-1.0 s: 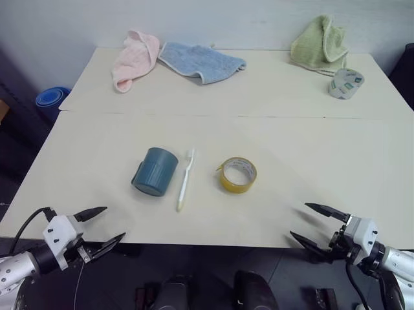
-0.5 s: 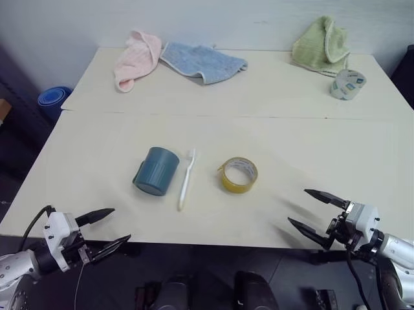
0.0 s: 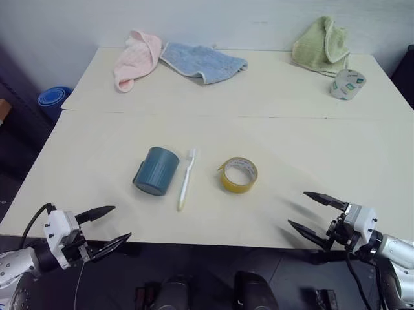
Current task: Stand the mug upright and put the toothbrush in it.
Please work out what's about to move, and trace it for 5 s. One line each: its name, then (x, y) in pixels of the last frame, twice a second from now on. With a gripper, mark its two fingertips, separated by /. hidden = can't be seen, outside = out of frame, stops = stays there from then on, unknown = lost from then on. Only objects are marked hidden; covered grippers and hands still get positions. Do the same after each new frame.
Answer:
yellow tape roll: (239, 175) (239, 175) (259, 169) (351, 174) (347, 172) (353, 177) stops
teal mug: (157, 171) (157, 171) (157, 171) (157, 171) (157, 171) (157, 171) (157, 171) (157, 162) (196, 152) (262, 171) (262, 172)
left gripper: (116, 207)/(132, 233) (148, 203)/(158, 237) (151, 201)/(162, 235) (139, 194)/(153, 224) (108, 192)/(126, 212) (97, 170)/(114, 174) (140, 167)/(141, 171) (145, 159)/(144, 163) (182, 137)/(184, 145) (250, 143)/(254, 156) (185, 154)/(201, 177)
right gripper: (303, 192)/(287, 220) (247, 167)/(238, 196) (252, 168)/(248, 189) (343, 169)/(338, 191) (323, 160)/(319, 189) (269, 171)/(260, 209) (272, 171)/(261, 207) (284, 176)/(268, 209) (313, 183)/(290, 213) (340, 190)/(310, 218) (320, 178)/(295, 208)

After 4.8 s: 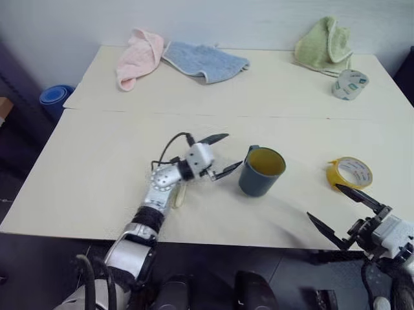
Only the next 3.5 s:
white toothbrush: (188, 179) (194, 178) (196, 178) (196, 178) (196, 165) (250, 125) (279, 143) (282, 171)
left gripper: (229, 134)/(243, 161) (119, 183)/(140, 201) (149, 192)/(160, 200) (199, 181)/(202, 184) (198, 166)/(200, 169) (247, 133)/(249, 137) (268, 124)/(274, 139) (234, 136)/(240, 158)
right gripper: (335, 184)/(307, 212) (297, 168)/(278, 202) (300, 166)/(284, 200) (332, 190)/(313, 222) (349, 207)/(327, 236) (355, 210)/(329, 236) (356, 206)/(327, 230) (349, 200)/(322, 225)

